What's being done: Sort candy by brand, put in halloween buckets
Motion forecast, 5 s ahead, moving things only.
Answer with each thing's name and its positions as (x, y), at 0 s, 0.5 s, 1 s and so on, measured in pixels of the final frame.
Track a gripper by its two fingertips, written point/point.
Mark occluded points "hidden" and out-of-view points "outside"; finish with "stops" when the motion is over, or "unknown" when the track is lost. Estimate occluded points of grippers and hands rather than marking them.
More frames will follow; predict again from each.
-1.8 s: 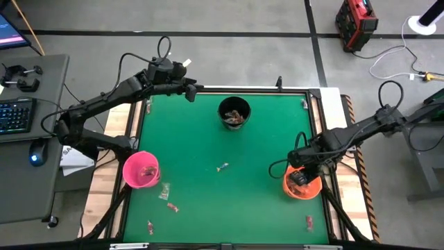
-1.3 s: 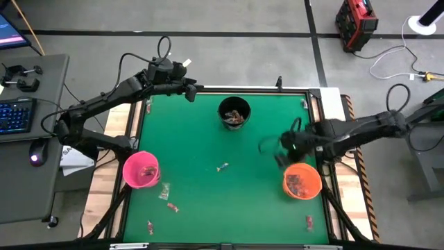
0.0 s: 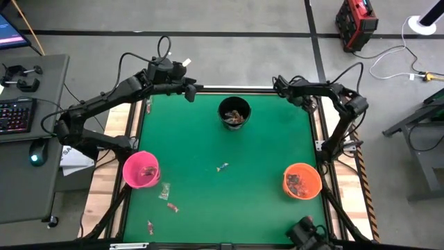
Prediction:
black bucket: (234, 113) (234, 113) (234, 113) (234, 113) (234, 113) (234, 113) (234, 113) (234, 113) (233, 115) (226, 123) (224, 126)
brown wrapped candy: hidden hidden hidden hidden hidden hidden (302, 103) (301, 105) (293, 110) (276, 123) (272, 126)
robot's left gripper: (197, 81)/(203, 87) (197, 82)/(203, 88) (197, 82)/(203, 89) (194, 87)/(200, 93) stops
robot's right gripper: (300, 98)/(307, 104) (304, 104)/(308, 106) (303, 106)/(304, 107) (303, 96)/(303, 96) (306, 101)/(306, 101) (292, 109)/(292, 109) (302, 95)/(302, 95) (306, 99)/(306, 99) (294, 106)/(294, 106) (271, 121)/(271, 121) (286, 106)/(286, 106)

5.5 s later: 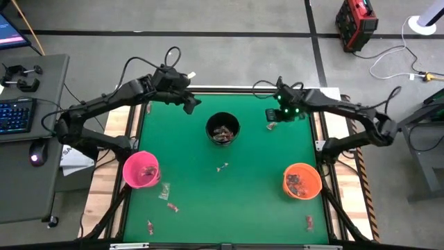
brown wrapped candy: (272, 126) (272, 126) (272, 126) (270, 125) (268, 125) (267, 125) hidden hidden (229, 124) (222, 131) (223, 133)
robot's left gripper: (195, 96)/(201, 102) (195, 94)/(202, 99) (197, 92)/(204, 96) (193, 88)/(199, 94) (193, 88)/(200, 92) (194, 93)/(200, 98) (195, 99)/(200, 105) (171, 83)/(177, 90) (178, 93)/(184, 99) (179, 94)/(185, 101) (163, 104)/(172, 107)
robot's right gripper: (273, 120)/(278, 119) (273, 121)/(279, 125) (275, 123)/(278, 125) (267, 106)/(267, 106) (267, 119)/(271, 113) (268, 127)/(267, 118) (265, 128)/(263, 120) (253, 115)/(253, 113) (224, 126)/(224, 123) (219, 125)/(222, 117) (224, 111)/(228, 102)

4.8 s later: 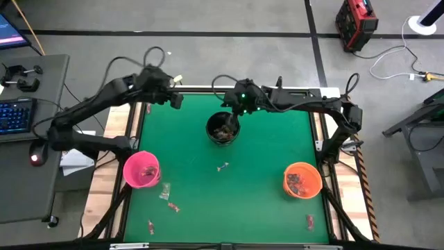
robot's left gripper: (175, 95)/(183, 98) (154, 107)/(162, 109) (147, 105)/(155, 104) (146, 107)/(153, 104) (149, 107)/(155, 105) (157, 111)/(159, 110) (149, 111)/(149, 111) (143, 105)/(143, 105) (153, 108)/(153, 108) (174, 118)/(174, 118) (188, 147)/(188, 147)
robot's right gripper: (218, 116)/(221, 106) (232, 110)/(237, 102) (233, 111)/(237, 103) (233, 111)/(237, 102) (232, 110)/(237, 102) (234, 112)/(239, 105) (233, 111)/(238, 104) stops

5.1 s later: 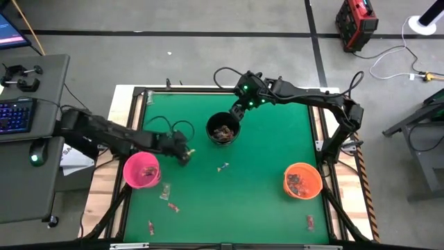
red wrapped candy: hidden (184, 156) (184, 156) (184, 156) (189, 142) hidden hidden (148, 171) stops
robot's left gripper: (186, 150)/(186, 150) (182, 150)/(183, 153) (183, 151)/(181, 162) (185, 152)/(184, 159) (190, 144)/(190, 145) (147, 173)/(147, 173) (143, 166)/(146, 172) (175, 174)/(176, 183) (167, 197)/(163, 207) (166, 191)/(161, 199) (167, 188)/(162, 196)
robot's right gripper: (230, 111)/(235, 104) (230, 111)/(235, 103) (230, 111)/(235, 103) (230, 111)/(235, 103) (230, 111)/(235, 103) (230, 111)/(235, 103) (230, 111)/(235, 103) (230, 111)/(235, 103) (232, 113)/(236, 104) (229, 117)/(235, 110) (226, 127)/(232, 119)

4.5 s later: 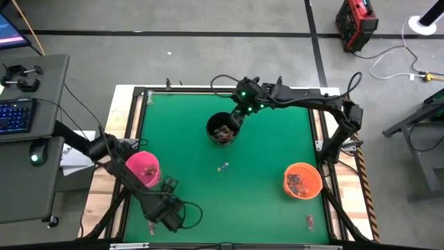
clear candy packet: hidden hidden hidden (216, 190) (256, 161) (272, 168) (288, 175) (295, 180) stops
robot's left gripper: (166, 191)/(161, 199) (167, 188)/(162, 196) (172, 191)/(172, 192) (209, 176)/(209, 176) (260, 162)/(260, 162) (288, 171)/(288, 171) (293, 172)/(293, 174) (285, 167)/(285, 176) (257, 153)/(257, 161) (224, 158)/(225, 166) (223, 170)/(226, 177)
robot's right gripper: (229, 117)/(235, 110) (226, 127)/(232, 119) (229, 134)/(234, 126) (251, 118)/(255, 109) (268, 105)/(274, 97) (270, 104)/(277, 96) (270, 104)/(277, 96) (271, 106)/(279, 98) (275, 122)/(281, 113) (273, 134)/(278, 125) (266, 139)/(271, 128)

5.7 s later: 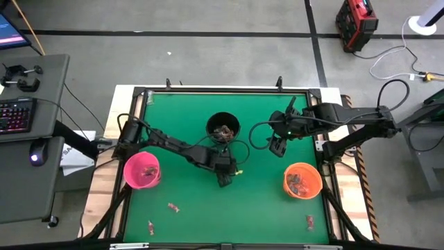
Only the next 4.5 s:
robot's left gripper: (223, 165)/(226, 172) (218, 165)/(218, 166) (216, 150)/(216, 150) (185, 159)/(185, 159) (141, 172)/(141, 174) (140, 171)/(143, 179) (176, 195)/(171, 206) (176, 205)/(170, 214) (175, 204)/(170, 212) (181, 203)/(181, 204)
robot's right gripper: (267, 139)/(272, 129) (267, 139)/(272, 128) (267, 139)/(272, 128) (264, 138)/(270, 128) (258, 130)/(266, 122) (258, 130)/(266, 122) (259, 133)/(265, 123) stops

